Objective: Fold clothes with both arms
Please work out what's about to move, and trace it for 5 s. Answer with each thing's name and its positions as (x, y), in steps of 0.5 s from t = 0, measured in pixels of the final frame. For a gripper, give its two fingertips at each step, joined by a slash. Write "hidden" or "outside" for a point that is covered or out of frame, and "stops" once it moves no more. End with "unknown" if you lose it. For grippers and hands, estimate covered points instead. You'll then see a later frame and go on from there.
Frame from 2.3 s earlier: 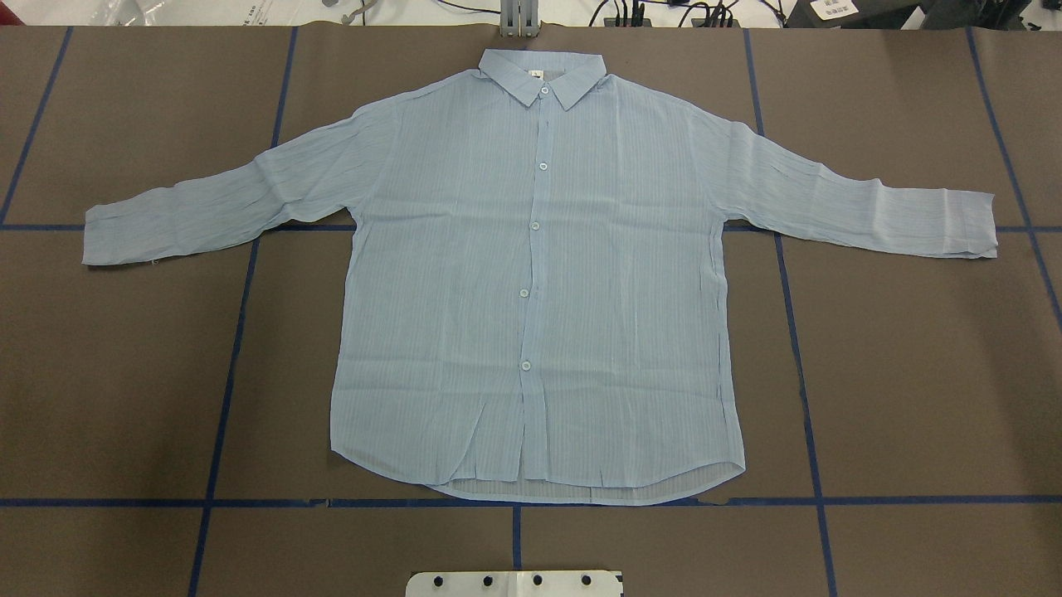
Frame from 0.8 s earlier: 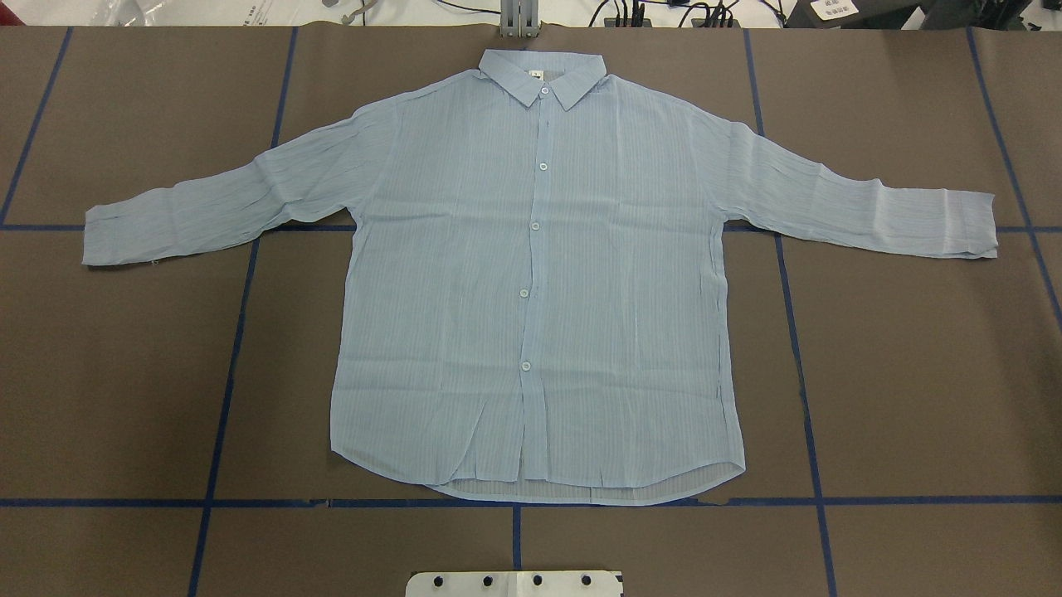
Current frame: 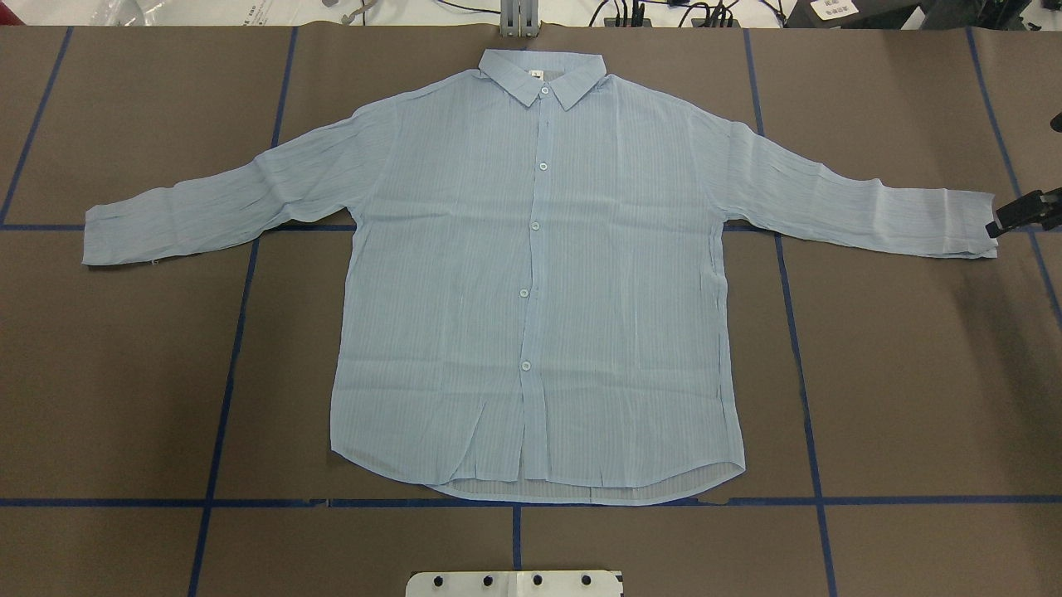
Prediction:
light blue button-up shirt: (539, 275) (539, 275) (539, 275) (539, 275) (539, 275) (539, 275) (540, 275) (539, 275) (535, 274) (525, 274) (515, 275)
robot's right gripper: (991, 232)/(1041, 225) (965, 236)/(1012, 226) (968, 237)/(1005, 231) (970, 239)/(1007, 233) (974, 244)/(1010, 238) (978, 246)/(1005, 241) (984, 244)/(993, 243) (979, 228)/(981, 227) (974, 169)/(975, 169) (865, 84)/(866, 84) (671, 72)/(673, 72)

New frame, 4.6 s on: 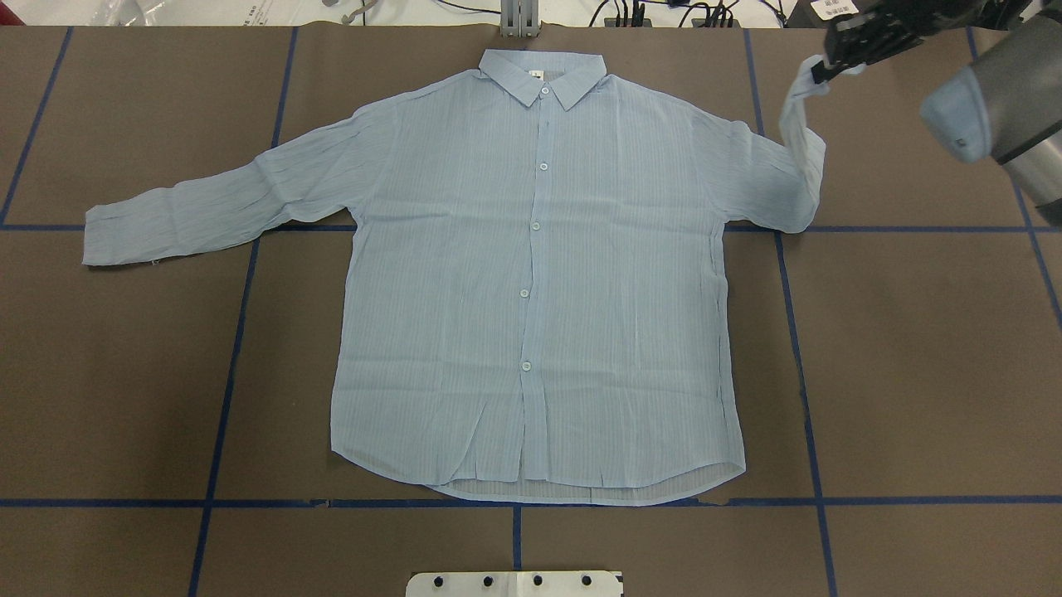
robot's left gripper: outside outside outside outside outside outside outside (10, 242)/(65, 222) (53, 265)/(99, 246) (62, 263)/(99, 248) (71, 264)/(100, 253)
robot's right gripper: (818, 78)/(819, 78) (630, 71)/(633, 71) (538, 94)/(540, 93) (501, 136)/(503, 135) (460, 159)/(472, 155) (427, 164)/(481, 149) (467, 155)/(528, 143) (565, 160)/(627, 150) (615, 159)/(677, 151) (625, 162)/(687, 155) (625, 166)/(687, 158)

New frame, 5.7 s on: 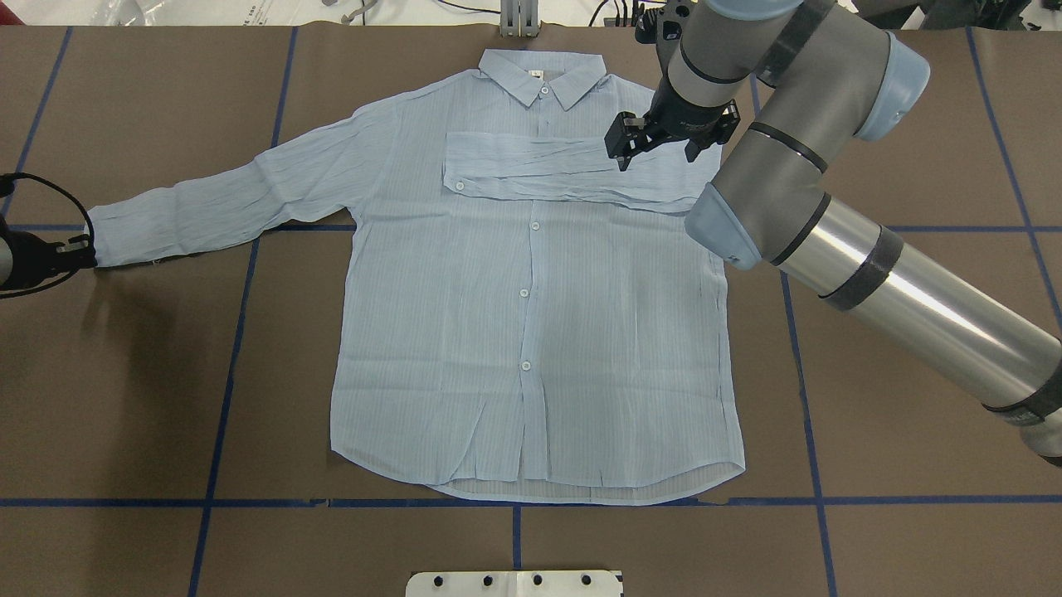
light blue button-up shirt: (508, 279) (509, 279) (515, 279) (521, 279) (529, 279) (536, 282) stops
robot's left gripper: (90, 260)/(91, 260) (97, 250)/(97, 250) (121, 189)/(122, 189) (203, 107)/(203, 107) (361, 77)/(362, 77) (507, 102)/(507, 102) (549, 167)/(549, 166) (588, 176)/(589, 175) (597, 187)/(598, 186) (612, 257)/(645, 228) (570, 259)/(618, 222)
robot's right gripper: (623, 165)/(685, 157) (636, 164)/(698, 156) (708, 164)/(769, 152) (805, 162)/(864, 142) (877, 163)/(934, 143) (891, 167)/(948, 147) (894, 169)/(951, 150) (896, 173)/(953, 154) (899, 176)/(955, 158) (897, 175)/(954, 157) (886, 169)/(943, 153)

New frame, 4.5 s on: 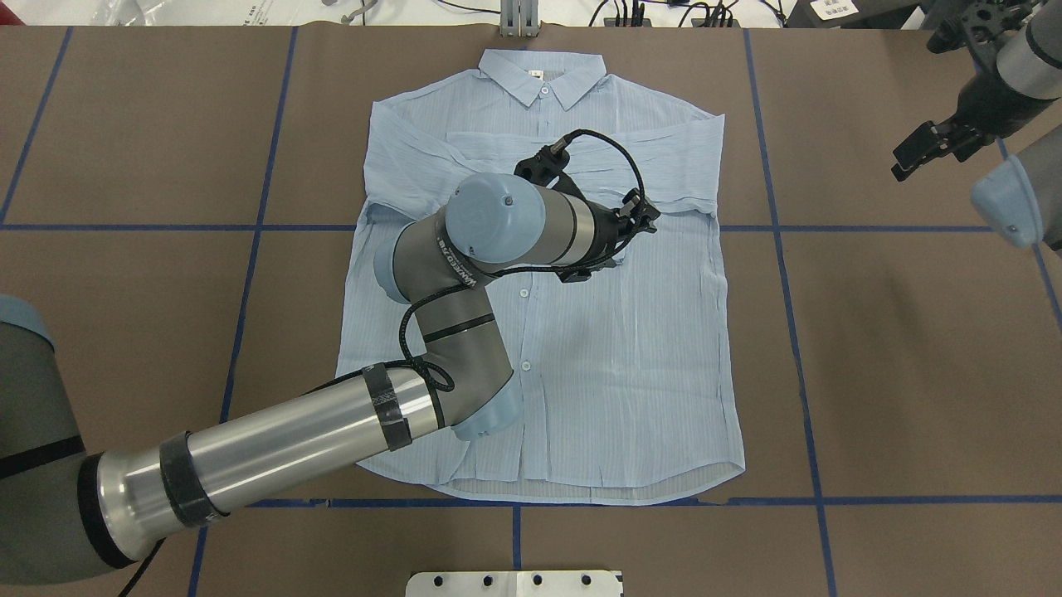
robot's left gripper: (613, 255)/(645, 227) (572, 259)/(620, 222) (485, 266)/(535, 233) (404, 273)/(464, 246) (368, 279)/(430, 251) (362, 278)/(423, 251) stops
robot's right gripper: (897, 175)/(954, 157) (887, 169)/(944, 153) (838, 201)/(900, 193) (764, 304)/(829, 300) (746, 407)/(808, 403) (719, 450)/(781, 446) (704, 455)/(763, 451) (708, 459)/(763, 456) (713, 462)/(759, 459) (718, 465)/(755, 462) (724, 465)/(752, 464)

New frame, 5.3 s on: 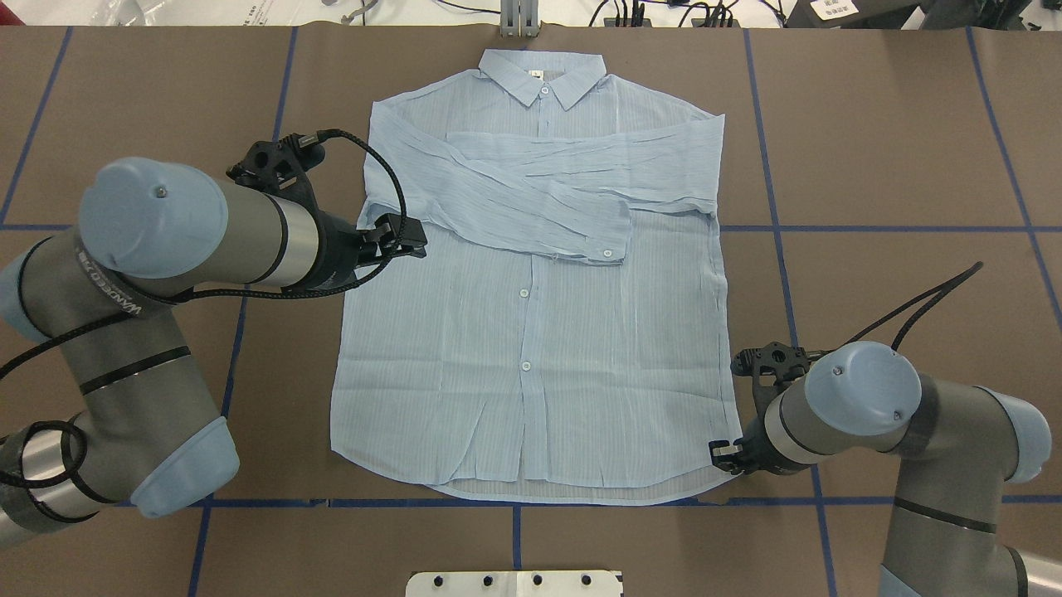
robot's left gripper: (358, 277)/(419, 250) (354, 277)/(415, 250) (322, 310)/(383, 283) (305, 412)/(363, 385) (308, 441)/(361, 417) (324, 438)/(364, 420) (324, 437)/(360, 421) (325, 438)/(356, 424) (326, 449)/(354, 437) (332, 448)/(353, 439) (342, 442)/(342, 442)
robot's right gripper: (732, 466)/(742, 466) (731, 465)/(732, 465) (728, 457)/(728, 457) (727, 450)/(727, 450) (727, 449)/(727, 449) (728, 447)/(728, 447) (733, 444)/(733, 444) stops

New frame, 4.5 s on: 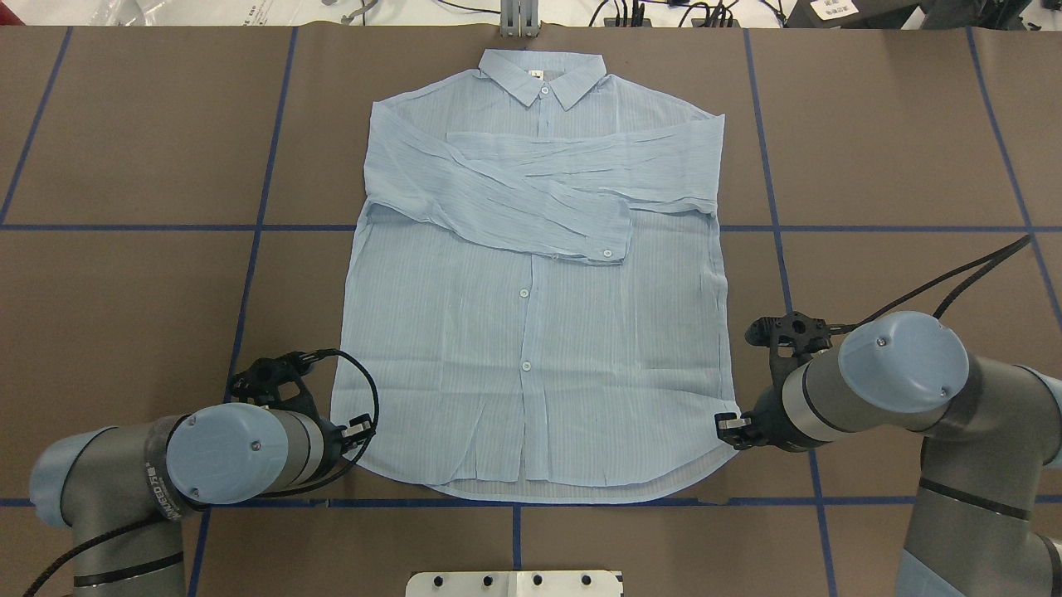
light blue button-up shirt: (538, 284) (538, 283) (538, 276) (539, 260) (540, 244) (540, 230) (538, 218) (537, 201) (536, 181) (537, 167) (539, 161)
robot's left gripper: (332, 448)/(353, 439) (342, 442)/(342, 442) (343, 424)/(343, 424) (339, 391)/(339, 391) (330, 361)/(330, 361) (327, 349)/(327, 349) (325, 320)/(325, 320) (318, 229)/(318, 229) (341, 154)/(341, 154) (333, 91)/(333, 91) (350, 81)/(350, 81)
robot's right gripper: (739, 440)/(739, 440) (741, 440)/(741, 440) (741, 428)/(741, 428) (749, 383)/(749, 383) (755, 359)/(755, 359) (758, 349)/(758, 349) (749, 298)/(749, 298) (745, 220)/(745, 220) (741, 137)/(741, 137) (742, 97)/(742, 97) (732, 81)/(732, 81)

